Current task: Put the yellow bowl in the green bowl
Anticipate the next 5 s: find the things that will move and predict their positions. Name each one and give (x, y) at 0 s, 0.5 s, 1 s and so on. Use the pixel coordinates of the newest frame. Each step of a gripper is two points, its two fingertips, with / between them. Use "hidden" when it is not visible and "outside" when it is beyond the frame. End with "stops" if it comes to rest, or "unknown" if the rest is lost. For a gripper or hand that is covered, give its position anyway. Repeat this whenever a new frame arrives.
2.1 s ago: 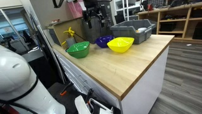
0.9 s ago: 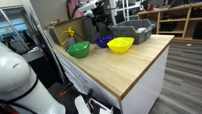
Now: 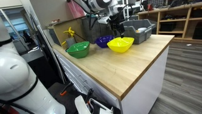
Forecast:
gripper: (122, 37)/(116, 35) (127, 40)/(123, 38) (127, 46)/(123, 43) (127, 50)/(124, 47) (125, 49)/(124, 48) (123, 45)/(123, 45) (126, 38)/(125, 37) (123, 31)/(122, 31) (126, 37)/(121, 36) (126, 40)/(121, 38) (127, 44)/(123, 41)

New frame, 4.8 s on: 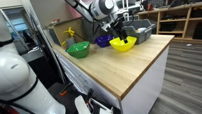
yellow bowl: (123, 43) (123, 43) (123, 43) (123, 43) (123, 42) (121, 42) (119, 39) (115, 35) (109, 29) (100, 31) (90, 34)
gripper: (127, 43)/(122, 40) (127, 45)/(124, 42) (125, 46)/(124, 45) (123, 44)/(123, 44) (123, 42)/(122, 42) (121, 39)/(120, 39) (119, 34)/(118, 34) (116, 29)/(116, 29) (111, 21)/(111, 21) (104, 24)/(103, 24) (93, 27)/(92, 27)

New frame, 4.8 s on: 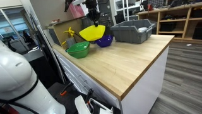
yellow bowl: (92, 33) (86, 34) (79, 35) (75, 37) (74, 38) (75, 41) (76, 41) (77, 41) (78, 41) (78, 44) (78, 46)
gripper: (97, 26)/(96, 26) (89, 28)/(88, 28) (84, 30)/(83, 30) (82, 31)/(82, 31) (83, 33)/(83, 33) (86, 35)/(85, 35) (85, 36)/(85, 35) (87, 35)/(87, 35) (88, 37)/(87, 37) (88, 41)/(88, 41) (87, 44)/(87, 44)

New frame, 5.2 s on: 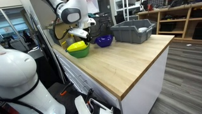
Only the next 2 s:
gripper: (87, 45)/(87, 44) (90, 42)/(84, 41) (94, 31)/(85, 30) (102, 26)/(93, 28) (104, 18)/(95, 21)

